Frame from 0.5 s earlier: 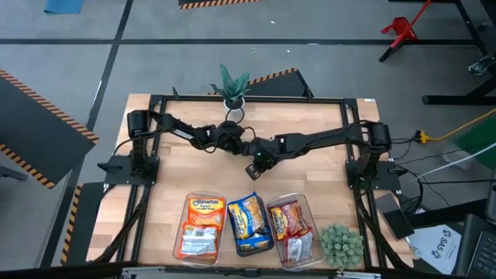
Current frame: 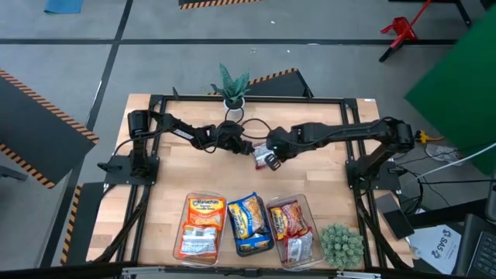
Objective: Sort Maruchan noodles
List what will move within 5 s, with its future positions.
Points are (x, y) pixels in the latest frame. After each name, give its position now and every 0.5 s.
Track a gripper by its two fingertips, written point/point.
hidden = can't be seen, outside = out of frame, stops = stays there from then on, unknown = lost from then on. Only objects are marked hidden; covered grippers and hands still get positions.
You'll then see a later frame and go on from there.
dark red noodle packet: (263, 155) (267, 159) (270, 163) (276, 170) (283, 181) (286, 195) (289, 208) (291, 217) (291, 217) (290, 216) (287, 214)
robot's left gripper: (252, 151)/(253, 151) (257, 149)/(257, 149) (261, 147)/(261, 147) (265, 166)/(265, 166) (276, 180)/(276, 180) (290, 207)/(290, 207) (286, 214)/(287, 214) (284, 218)/(287, 220) (285, 217)/(287, 219) (279, 208)/(282, 211) (270, 205)/(272, 208)
robot's right gripper: (277, 154)/(278, 153) (278, 148)/(287, 143) (292, 129)/(300, 125) (294, 125)/(303, 121) (303, 124)/(311, 119) (313, 124)/(321, 119) stops

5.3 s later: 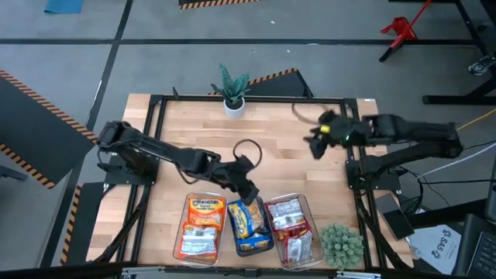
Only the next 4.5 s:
robot's left gripper: (255, 190)/(258, 193) (237, 169)/(237, 176) (183, 133)/(180, 142) (182, 149)/(179, 154) (195, 165)/(194, 170) stops
robot's right gripper: (305, 136)/(312, 130) (285, 171)/(286, 162) (317, 134)/(319, 123) (330, 133)/(330, 126) (311, 154)/(312, 148) (306, 159)/(308, 153) stops

